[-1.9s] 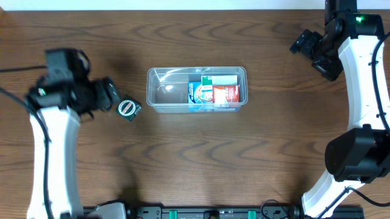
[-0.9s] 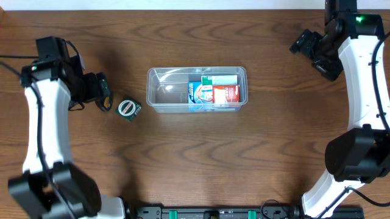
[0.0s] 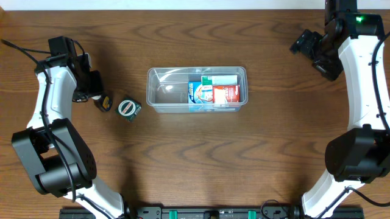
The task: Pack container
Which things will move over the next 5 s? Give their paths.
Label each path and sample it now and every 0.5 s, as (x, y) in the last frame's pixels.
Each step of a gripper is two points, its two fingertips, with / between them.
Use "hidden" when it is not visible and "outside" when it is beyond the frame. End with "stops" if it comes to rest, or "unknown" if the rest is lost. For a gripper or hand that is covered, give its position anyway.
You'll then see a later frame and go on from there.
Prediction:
small dark bottle with white cap: (102, 102) (100, 103) (107, 101) (144, 88) (168, 80) (171, 82) stops
robot's left gripper: (92, 83)/(102, 81) (94, 86)/(101, 84) (89, 77)/(97, 75) (141, 58)/(150, 58) (170, 59)/(177, 61) (173, 62)/(181, 63) (172, 61)/(186, 63) (143, 60)/(168, 60) (100, 102)/(128, 94) (111, 92)/(134, 99) (118, 101)/(136, 110)

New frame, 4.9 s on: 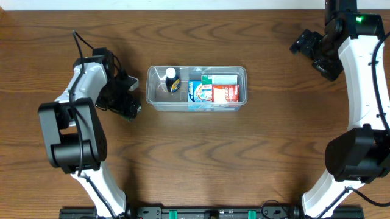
dark green box with white ring label: (129, 108) (126, 109) (124, 109) (124, 109) (124, 109) hidden hidden hidden hidden (195, 96) (195, 96)
robot's left gripper: (116, 100)/(137, 109) (116, 102)/(133, 107) (97, 85)/(124, 86) (109, 92)/(134, 97) (116, 101)/(134, 106) (109, 100)/(126, 99) (134, 74)/(154, 69) (179, 75)/(197, 73) (188, 82)/(205, 81) (192, 88)/(214, 87) (186, 75)/(216, 74)

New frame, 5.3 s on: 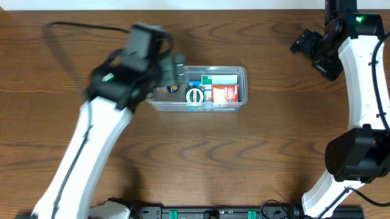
robot's left gripper: (147, 61)/(182, 58) (50, 122)/(98, 111) (33, 176)/(76, 166) (44, 140)/(80, 122) (61, 153)/(86, 134) (83, 147)/(107, 129) (91, 147)/(114, 130) stops
robot's right gripper: (296, 52)/(322, 73) (296, 52)/(322, 73) (296, 52)/(322, 73) (296, 52)/(322, 73) (296, 52)/(322, 73) (296, 52)/(322, 73) (296, 52)/(322, 73) (296, 52)/(322, 73) (296, 52)/(322, 73) (293, 50)/(322, 70) (318, 60)/(362, 68)

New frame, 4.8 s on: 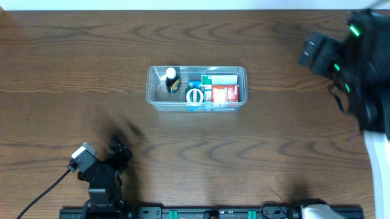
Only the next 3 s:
robot's right gripper: (310, 40)/(349, 55) (314, 109)/(356, 114) (296, 131)/(330, 135) (289, 128)/(321, 132) stops

